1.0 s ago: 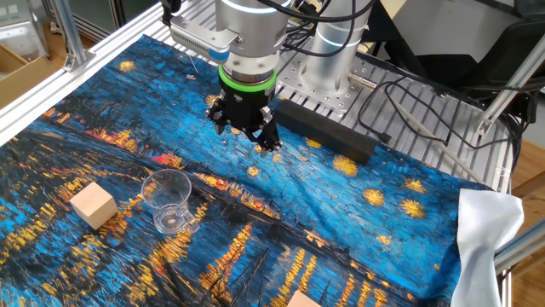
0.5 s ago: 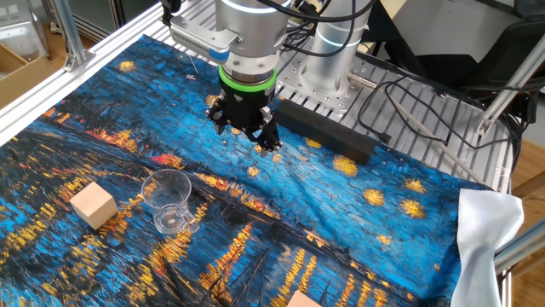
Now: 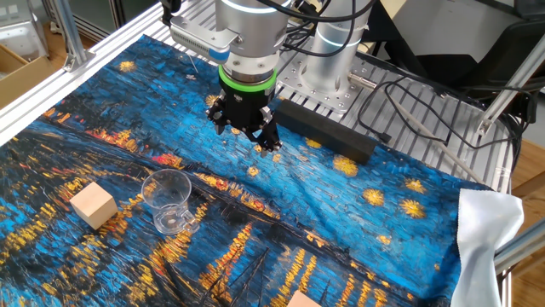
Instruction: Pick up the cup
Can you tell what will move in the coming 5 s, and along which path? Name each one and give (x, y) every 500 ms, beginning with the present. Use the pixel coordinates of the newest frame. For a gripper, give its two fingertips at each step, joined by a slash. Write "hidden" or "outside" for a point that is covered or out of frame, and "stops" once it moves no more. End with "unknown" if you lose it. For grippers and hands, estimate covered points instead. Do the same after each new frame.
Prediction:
gripper: (264, 154)/(222, 132) (262, 154)/(222, 134) (252, 151)/(234, 143) (244, 149)/(241, 148) (230, 150)/(230, 150) (220, 152)/(220, 152) (217, 158)/(214, 156) (210, 171)/(192, 160) (202, 185)/(166, 164) (189, 192)/(147, 168) (187, 197)/(146, 174)

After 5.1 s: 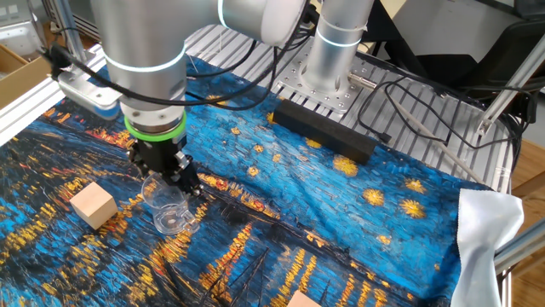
clear plastic cup: (169, 202) (169, 202) (169, 202) (169, 202) (169, 202) (169, 202) (173, 194) (195, 170) (224, 138) (255, 103) (266, 85)
gripper: (187, 197)/(147, 174) (187, 198)/(147, 175) (187, 201)/(148, 178) (188, 203)/(148, 180) (188, 205)/(148, 183) (186, 204)/(147, 185) (192, 196)/(151, 176) (216, 166)/(174, 145) (251, 122)/(208, 102) (288, 88)/(243, 69) (287, 72)/(242, 55)

